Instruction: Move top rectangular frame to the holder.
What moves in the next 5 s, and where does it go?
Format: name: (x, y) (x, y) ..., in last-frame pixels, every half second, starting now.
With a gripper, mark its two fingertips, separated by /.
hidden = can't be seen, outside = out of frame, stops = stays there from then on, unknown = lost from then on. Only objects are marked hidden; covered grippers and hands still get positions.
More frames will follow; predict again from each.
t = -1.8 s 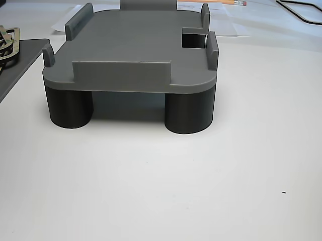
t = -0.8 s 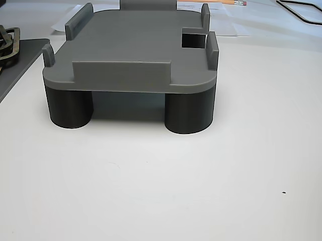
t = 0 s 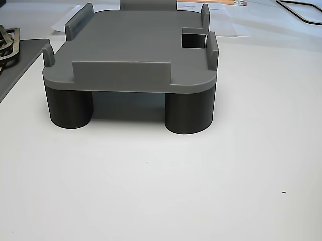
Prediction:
rectangular frame with adhesive backing: (3, 39) (3, 39) (3, 39) (3, 39) (3, 39) hidden hidden hidden hidden (150, 4) (146, 9)
black robot gripper: outside outside outside outside outside outside outside outside outside (75, 18)/(86, 18) (72, 24)/(83, 23)

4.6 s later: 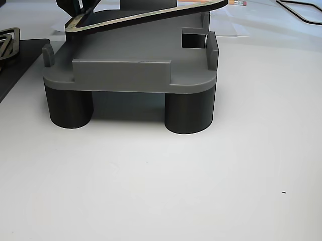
rectangular frame with adhesive backing: (150, 4) (145, 10) (141, 17) (137, 23) (137, 30) (136, 37) stops
black robot gripper: (75, 18)/(86, 18) (71, 25)/(82, 24) (66, 32)/(78, 31) (61, 36)/(75, 36) (50, 33)/(79, 32) (39, 30)/(84, 29) outside outside outside outside outside

